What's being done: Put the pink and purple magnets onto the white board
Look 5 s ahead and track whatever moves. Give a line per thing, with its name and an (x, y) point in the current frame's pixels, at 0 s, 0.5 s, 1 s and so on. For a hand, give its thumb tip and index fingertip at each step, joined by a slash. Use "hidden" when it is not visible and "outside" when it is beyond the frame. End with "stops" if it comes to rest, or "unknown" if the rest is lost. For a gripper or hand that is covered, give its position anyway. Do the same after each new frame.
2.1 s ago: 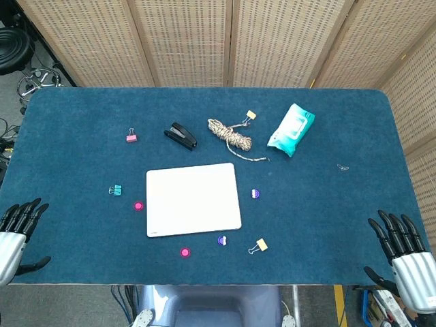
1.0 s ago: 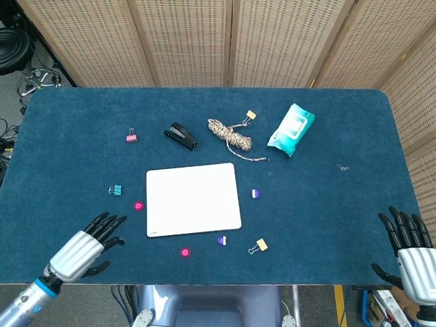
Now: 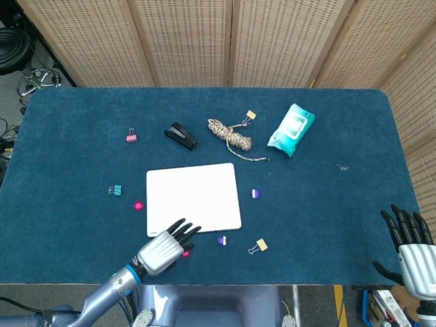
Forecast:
pink round magnet: (185, 253) (185, 253) (185, 253) (185, 253) (180, 239) (172, 215) stops
left robot hand: (178, 260)/(193, 246) (181, 258)/(194, 243) (183, 257)/(194, 245) (184, 257)/(194, 245) (178, 244)/(188, 232) (168, 221)/(177, 209) (158, 220)/(168, 203) (127, 215)/(140, 191) (133, 215)/(141, 195) (136, 212)/(142, 199) (137, 212)/(142, 200)

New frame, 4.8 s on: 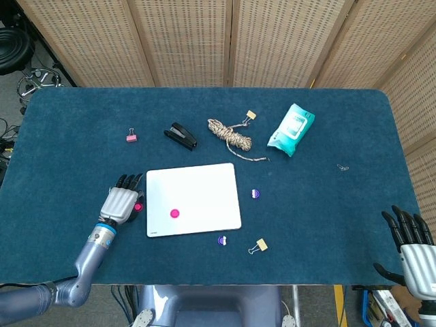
pink round magnet: (138, 206) (141, 206) (152, 213) (155, 214) stops
left robot hand: (136, 213)/(141, 200) (138, 212)/(144, 200) (149, 220)/(155, 208) (153, 220)/(158, 209) (151, 218)/(161, 197) (129, 214)/(137, 182) (77, 215)/(74, 173) (51, 222)/(42, 177) (50, 226)/(44, 182) (54, 227)/(49, 183) (54, 228)/(50, 184)
right robot hand: (374, 264)/(382, 213) (374, 264)/(383, 213) (376, 264)/(384, 212) (377, 264)/(385, 212) (377, 263)/(386, 211) (372, 261)/(379, 210) (341, 250)/(337, 202) (291, 231)/(276, 189) (264, 217)/(247, 183) (260, 204)/(247, 178) (258, 204)/(244, 180)

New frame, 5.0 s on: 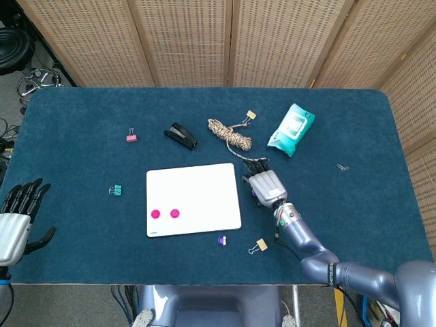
purple round magnet: (255, 194) (255, 194) (255, 194) (255, 194) (255, 194) (254, 193) (227, 198) (210, 199) (213, 200) stops
right robot hand: (258, 204)/(244, 180) (258, 202)/(246, 182) (258, 200)/(250, 185) (258, 200)/(251, 187) (258, 199)/(252, 187) (256, 198)/(251, 186) (230, 204)/(223, 193) (213, 206)/(205, 192) (219, 215)/(203, 186) (236, 231)/(221, 210) (233, 247)/(219, 228)

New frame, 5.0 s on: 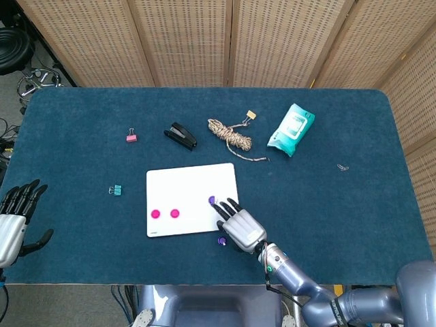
purple round magnet: (222, 240) (222, 240) (222, 240) (222, 241) (222, 243) (221, 242) (214, 230) (208, 217) (201, 208) (193, 202) (191, 201)
right robot hand: (233, 247)/(219, 228) (230, 246)/(220, 230) (228, 245)/(220, 230) (226, 245)/(218, 231) (226, 247)/(218, 233) (225, 246)/(217, 232) (218, 234)/(212, 223) (213, 221)/(207, 210) (205, 212)/(200, 201) (197, 207)/(193, 196) (196, 205)/(191, 194)

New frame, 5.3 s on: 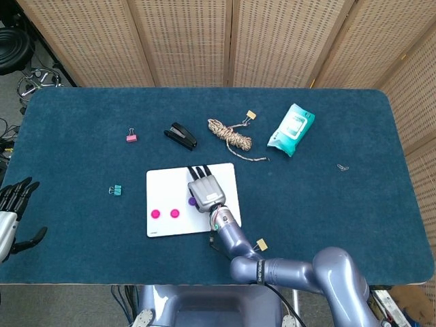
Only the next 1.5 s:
right robot hand: (196, 206)/(192, 195) (196, 206)/(191, 194) (195, 205)/(185, 188) (193, 202)/(182, 185)

